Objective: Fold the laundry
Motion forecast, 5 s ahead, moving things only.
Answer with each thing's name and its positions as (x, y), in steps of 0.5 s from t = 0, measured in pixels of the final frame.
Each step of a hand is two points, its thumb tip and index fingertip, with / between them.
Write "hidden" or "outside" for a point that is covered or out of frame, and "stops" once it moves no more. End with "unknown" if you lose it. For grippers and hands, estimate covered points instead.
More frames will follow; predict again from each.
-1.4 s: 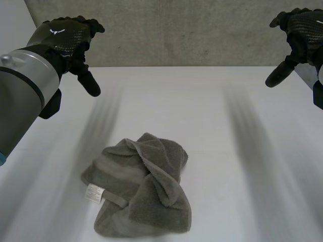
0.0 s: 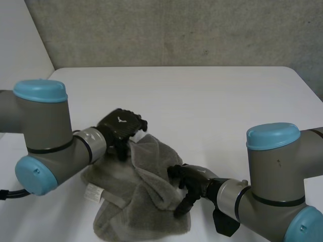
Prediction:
gray towel: (139, 190) (145, 114) (175, 105) (177, 123) (179, 140) (180, 137) (181, 134) (180, 133) (177, 133) (175, 131) (176, 110)
left robot hand: (123, 159)/(145, 129) (102, 68)/(106, 38) (120, 132)/(130, 113) (117, 154)/(131, 125) (114, 176)/(132, 136) (115, 177)/(132, 137) (115, 177)/(132, 139) (110, 165)/(119, 141) (87, 141)/(93, 121) (80, 133)/(85, 115) (65, 109)/(71, 89)
right robot hand: (177, 214)/(170, 176) (210, 87)/(199, 72) (218, 121)/(206, 103) (227, 152)/(212, 128) (236, 183)/(218, 152) (246, 166)/(233, 143) (256, 149)/(248, 134) (258, 146)/(251, 133) (247, 157)/(244, 139) (247, 159)/(241, 144) (277, 113)/(270, 99)

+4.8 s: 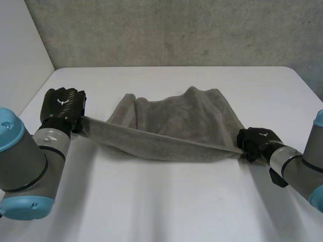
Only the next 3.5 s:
gray towel: (174, 131) (179, 78) (185, 120) (165, 32) (168, 95) (175, 125) (182, 134) (188, 144)
left robot hand: (78, 131)/(83, 113) (44, 76)/(52, 52) (78, 96)/(87, 80) (59, 29)/(62, 19) (81, 118)/(87, 105) (91, 141)/(101, 121) (96, 136)/(109, 110) (100, 131)/(117, 99)
right robot hand: (249, 159)/(241, 146) (317, 44)/(313, 28) (281, 76)/(271, 64) (280, 29)/(275, 18) (253, 118)/(242, 106) (257, 141)/(242, 123) (271, 138)/(253, 113) (284, 134)/(263, 102)

